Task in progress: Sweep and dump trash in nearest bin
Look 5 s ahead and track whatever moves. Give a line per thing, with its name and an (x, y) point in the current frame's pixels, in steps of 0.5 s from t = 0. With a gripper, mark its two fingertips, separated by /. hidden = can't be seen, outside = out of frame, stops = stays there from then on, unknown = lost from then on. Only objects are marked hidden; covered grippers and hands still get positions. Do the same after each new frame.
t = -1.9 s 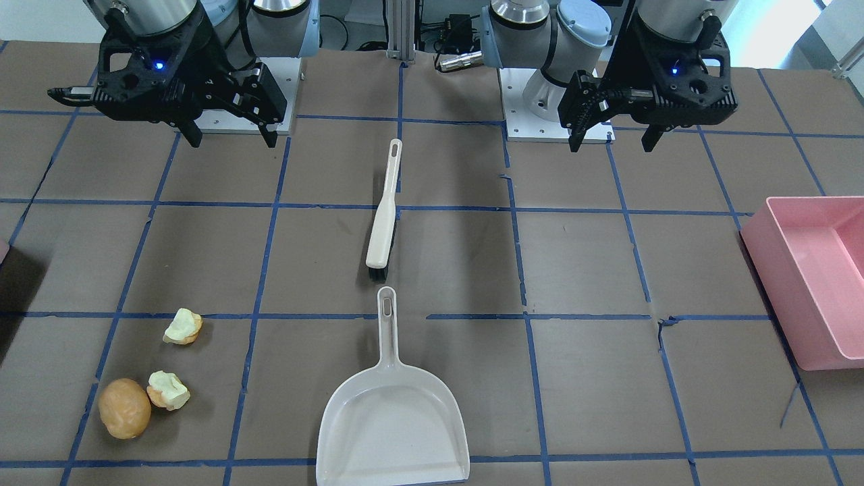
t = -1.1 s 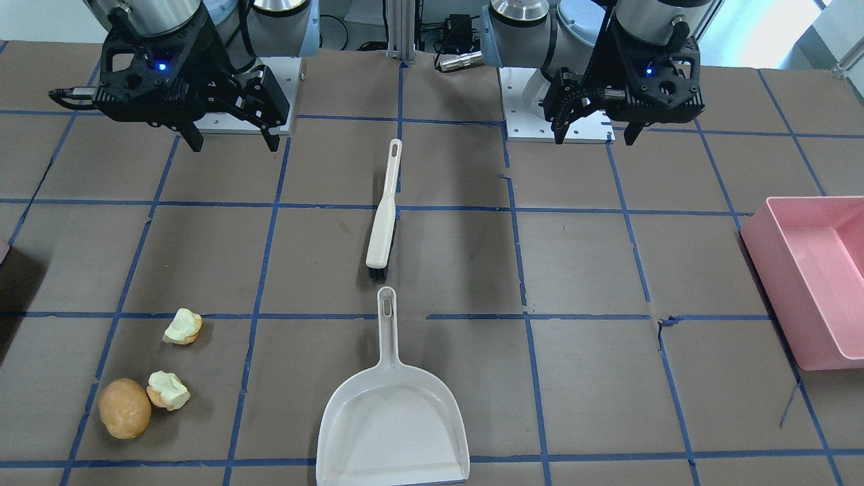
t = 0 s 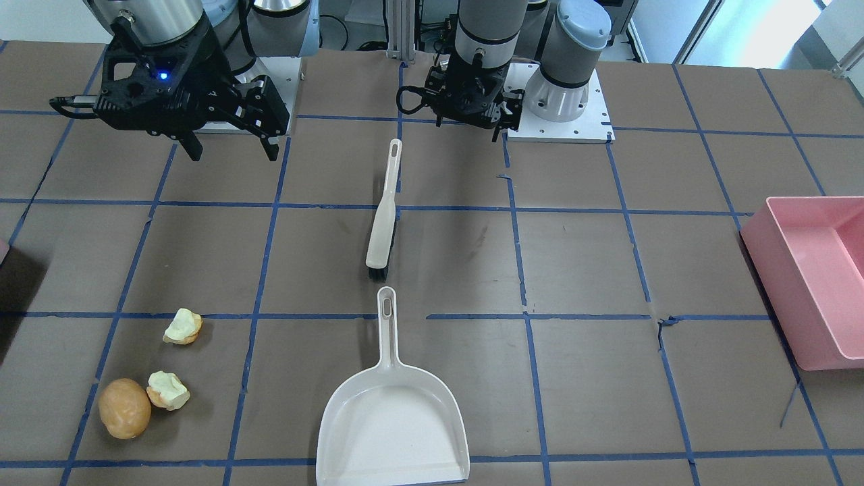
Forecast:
white hand brush with black bristles: (383, 216) (383, 216) (383, 216) (383, 216) (383, 216) (383, 216) (382, 216) (379, 215) (375, 215) (393, 211) (418, 207)
robot's left gripper: (491, 139)/(441, 125) (441, 156)/(394, 145) (421, 168)/(378, 159) (419, 172)/(379, 160) (415, 174)/(378, 159) (408, 179)/(378, 167) (404, 180)/(377, 169) (402, 178)/(379, 169) (401, 177)/(381, 169) (395, 174)/(384, 169) (413, 156)/(401, 152)
robot's right gripper: (273, 156)/(203, 155) (273, 159)/(203, 159) (273, 159)/(203, 158) (275, 161)/(206, 160) (283, 169)/(218, 168) (284, 174)/(219, 174) (284, 175)/(219, 175) (284, 176)/(218, 176) (284, 177)/(218, 177) (283, 177)/(217, 177) (285, 207)/(218, 210)

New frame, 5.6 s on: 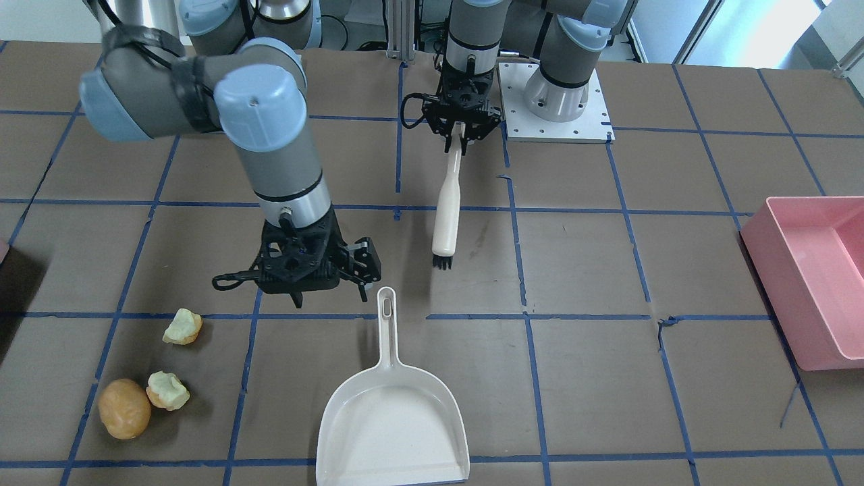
white hand brush with black bristles: (448, 201) (487, 216) (515, 224) (520, 223) (514, 228) (508, 234) (468, 248) (398, 277) (330, 314) (289, 322) (254, 322)
white plastic dustpan: (391, 413) (391, 413) (391, 413) (362, 410) (253, 398) (144, 385) (61, 356) (27, 335) (27, 346) (33, 356) (41, 367)
robot's left gripper: (460, 154)/(447, 152) (496, 170)/(482, 169) (517, 167)/(502, 167) (521, 163)/(506, 163) (521, 162)/(506, 162) (511, 167)/(497, 168) (475, 183)/(459, 182) (400, 205)/(383, 204) (333, 245)/(316, 246) (264, 256)/(247, 255) (235, 250)/(219, 248)
robot's right gripper: (363, 296)/(303, 301) (404, 321)/(351, 324) (404, 331)/(364, 333) (392, 336)/(374, 338) (315, 346)/(293, 352) (138, 303)/(113, 315) outside outside outside outside outside

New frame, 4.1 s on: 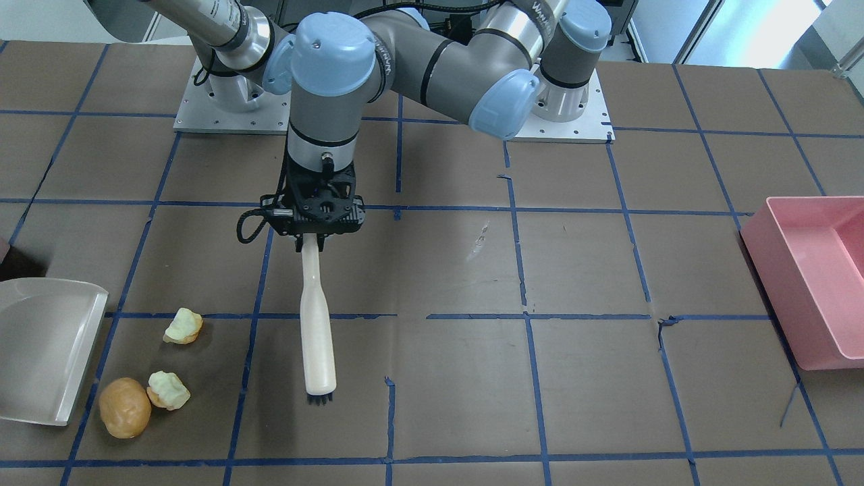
white hand brush with black bristles: (316, 323) (281, 322) (247, 322) (212, 321) (215, 316) (219, 311) (218, 308) (205, 316) (193, 323) (182, 330) (173, 338)
white plastic dustpan: (27, 348) (35, 359) (43, 369) (51, 379) (53, 378) (55, 377) (57, 377) (57, 377) (57, 377) (59, 378) (63, 379)
pale bread chunk: (182, 325) (182, 325) (182, 325) (182, 325) (182, 325) (182, 325) (180, 327) (172, 331) (163, 336) (157, 340) (151, 344)
robot's left gripper: (317, 249)/(300, 249) (255, 257)/(238, 255) (232, 251)/(216, 249) (232, 262)/(216, 260) (225, 273)/(209, 274) (214, 262)/(199, 264) (211, 255)/(196, 258) (198, 258)/(183, 261) (188, 264)/(172, 267) (181, 277)/(164, 279) (183, 282)/(166, 283)

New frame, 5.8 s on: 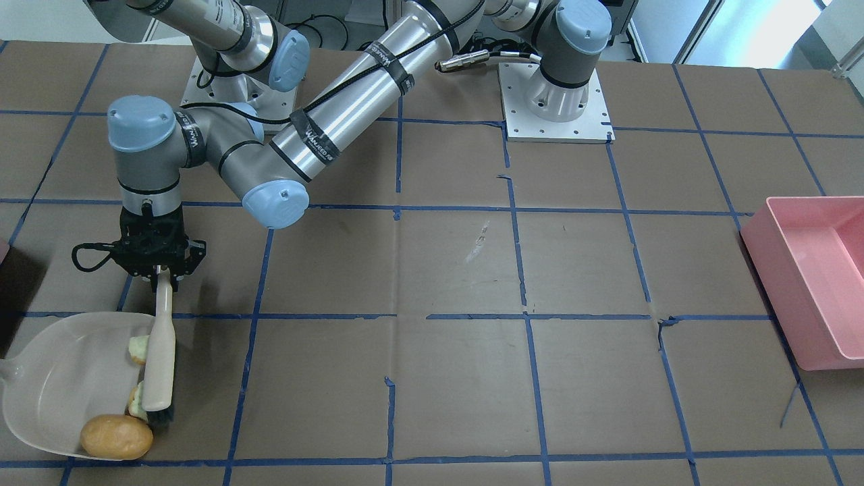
white hand brush with black bristles: (159, 348) (155, 346) (151, 344) (146, 342) (137, 337) (127, 332) (130, 340) (155, 355) (195, 363) (236, 372) (257, 384)
white plastic dustpan: (70, 382) (87, 386) (104, 390) (116, 393) (115, 393) (115, 393) (115, 393) (116, 392) (117, 391) (119, 390) (127, 390)
round brown bun: (116, 436) (119, 438) (122, 439) (124, 440) (122, 441) (121, 441) (120, 441) (122, 441) (125, 439) (128, 437) (138, 437)
bread chunk with golden crust: (144, 401) (151, 403) (158, 405) (170, 407) (196, 408) (221, 409) (234, 409) stops
robot's left gripper: (173, 291)/(157, 292) (169, 294)/(153, 295) (168, 289)/(152, 289) (171, 284)/(155, 283) (164, 277)/(148, 276) (161, 273)/(144, 272) (166, 280)/(149, 278) (177, 294)/(160, 292) (199, 297)/(181, 296) (270, 300)/(254, 299) (279, 315)/(263, 313)
robot's right gripper: outside (4, 365)/outside (16, 370)/(6, 390) (24, 374)/(14, 395) (25, 374)/(15, 394) (24, 372)/(14, 392) (23, 372)/(13, 392) (23, 371)/(13, 392) (23, 371)/(13, 391) (23, 367)/(13, 388) (37, 371)/(28, 391)

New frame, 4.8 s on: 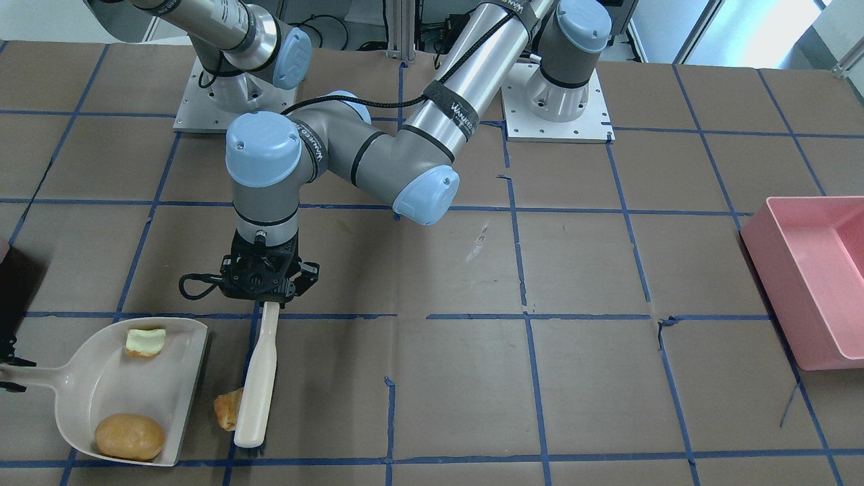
white hand brush with black bristles: (259, 377) (253, 395) (256, 399) (256, 400) (244, 397) (232, 395) (228, 386) (225, 376) (223, 367) (317, 367) (389, 323)
white plastic dustpan: (120, 389) (136, 391) (138, 392) (140, 392) (147, 392) (155, 393) (153, 393) (148, 393) (143, 393) (61, 376) hidden
round brown bun: (130, 436) (149, 437) (152, 437) (154, 438) (162, 439) (169, 441) (162, 440) (152, 438) (143, 436) (40, 422) hidden
pale bread chunk: (146, 342) (159, 344) (161, 344) (163, 345) (169, 346) (174, 347) (173, 346) (171, 345) (168, 344) (93, 324) hidden
bread chunk with golden crust: (234, 409) (237, 408) (239, 408) (239, 407) (233, 405) (227, 403) (210, 399) (192, 394) (173, 390) (75, 371) hidden
robot's left gripper: (281, 306)/(265, 305) (275, 325)/(259, 324) (279, 331)/(263, 330) (277, 329)/(262, 329) (264, 324)/(249, 324) (253, 329)/(238, 329) (238, 313)/(222, 312) (239, 301)/(224, 300) (243, 295)/(227, 294) (313, 300)/(297, 302) (396, 250)/(382, 253)
robot's right gripper: (28, 368)/(19, 389) (45, 374)/(38, 394) (47, 374)/(39, 395) (48, 374)/(41, 394) (51, 374)/(43, 395) (61, 377)/(54, 397) (68, 378)/(61, 399) (62, 376)/(55, 397) (57, 373)/(49, 394) outside outside

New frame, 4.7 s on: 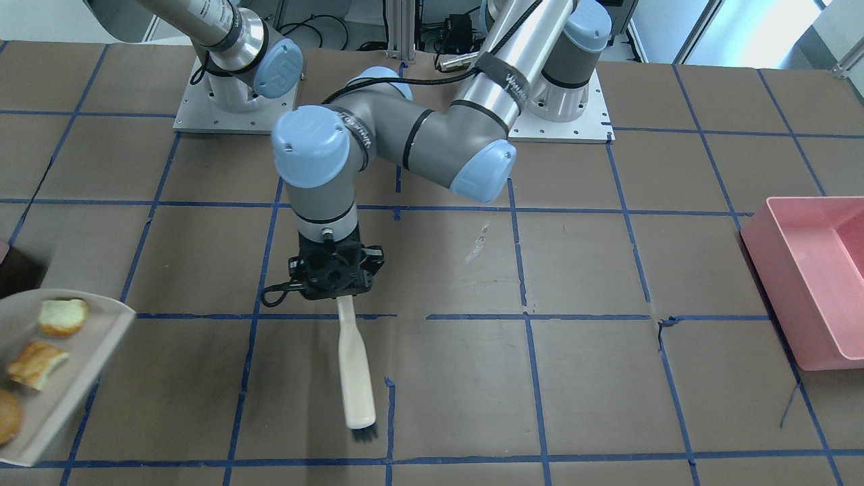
white hand brush with black bristles: (354, 369) (405, 302) (405, 277) (398, 257) (393, 240) (394, 239) (391, 236) stops
white plastic dustpan: (30, 370) hidden hidden hidden hidden hidden hidden (46, 298) (127, 370) (296, 415) (365, 413)
robot's left gripper: (348, 293)/(333, 295) (402, 229)/(388, 231) (392, 193)/(379, 193) (399, 189)/(386, 188) (403, 184)/(390, 183) (403, 186)/(391, 185) (407, 189)/(390, 189) (415, 188)/(380, 188) (420, 189)/(378, 188) (464, 202)/(415, 203) (542, 198)/(488, 197)
robot's right gripper: outside outside outside outside outside outside outside (8, 195)/outside (128, 262)/(104, 266) (289, 325)/(268, 330) (372, 332)/(353, 337)

